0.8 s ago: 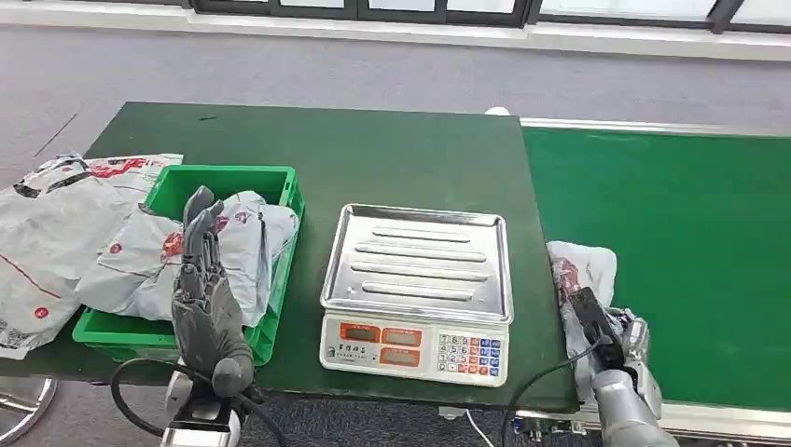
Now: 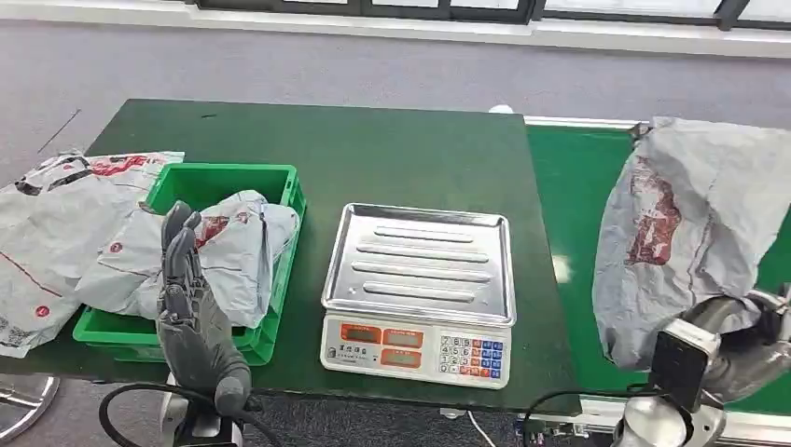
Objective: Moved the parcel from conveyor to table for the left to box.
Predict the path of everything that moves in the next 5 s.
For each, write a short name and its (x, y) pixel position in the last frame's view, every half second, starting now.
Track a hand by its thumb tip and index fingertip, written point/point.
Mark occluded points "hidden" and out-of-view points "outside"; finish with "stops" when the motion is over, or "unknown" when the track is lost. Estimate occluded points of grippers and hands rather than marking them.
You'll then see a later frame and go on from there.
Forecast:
grey plastic parcel with red print: (686, 237) (660, 198) (394, 206) (354, 242) (349, 257) (359, 260) (369, 265) (377, 270) (385, 276) stops
left robot hand: (230, 395)/(194, 216) (231, 393)/(200, 209) (255, 383)/(231, 199) (264, 382)/(240, 201) (275, 376)/(254, 202) (301, 309)/(281, 184) (331, 265)/(309, 187) (358, 261)/(337, 210) (385, 256)/(364, 234) (386, 257)/(368, 241) (378, 245)/(360, 233)
right robot hand: (737, 303)/(758, 298) (722, 278)/(744, 268) (455, 211)/(466, 198) (407, 231)/(415, 218) (389, 243)/(420, 203) (437, 234)/(507, 151) (529, 266)/(606, 176) (628, 334)/(689, 260) (727, 401)/(772, 344) (746, 410)/(789, 361) (748, 407)/(789, 359)

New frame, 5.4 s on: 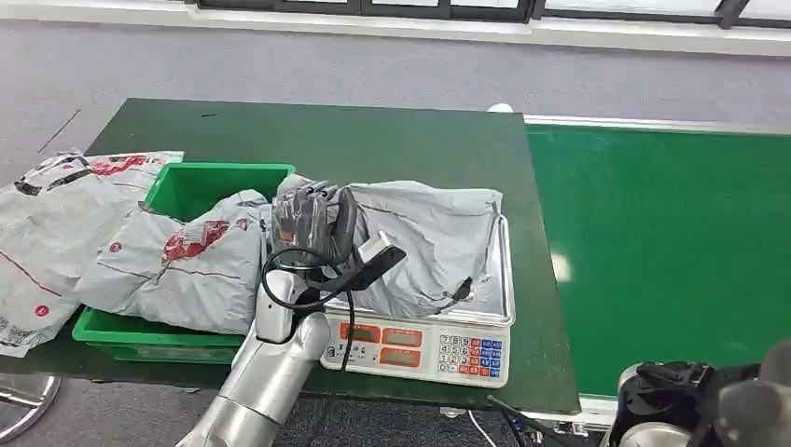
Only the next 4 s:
grey plastic parcel with red print: (391, 245) (353, 217) (316, 207) (195, 183) (189, 195) (186, 203) (183, 211) (179, 216) (177, 220)
left robot hand: (346, 194)/(328, 190) (300, 169)/(278, 165) (208, 149)/(182, 144) (54, 149)/(27, 153) (124, 161)/(101, 175) (132, 171)/(109, 182) (141, 182)/(116, 189) (102, 189)/(53, 205) (72, 195)/(2, 217)
right robot hand: (744, 398)/(789, 354) (738, 380)/(787, 341) (738, 367)/(786, 336) (737, 353)/(786, 331) (735, 349)/(786, 331) (732, 339)/(787, 327) (729, 328)/(789, 324) (698, 302)/(789, 308) (674, 280)/(789, 296)

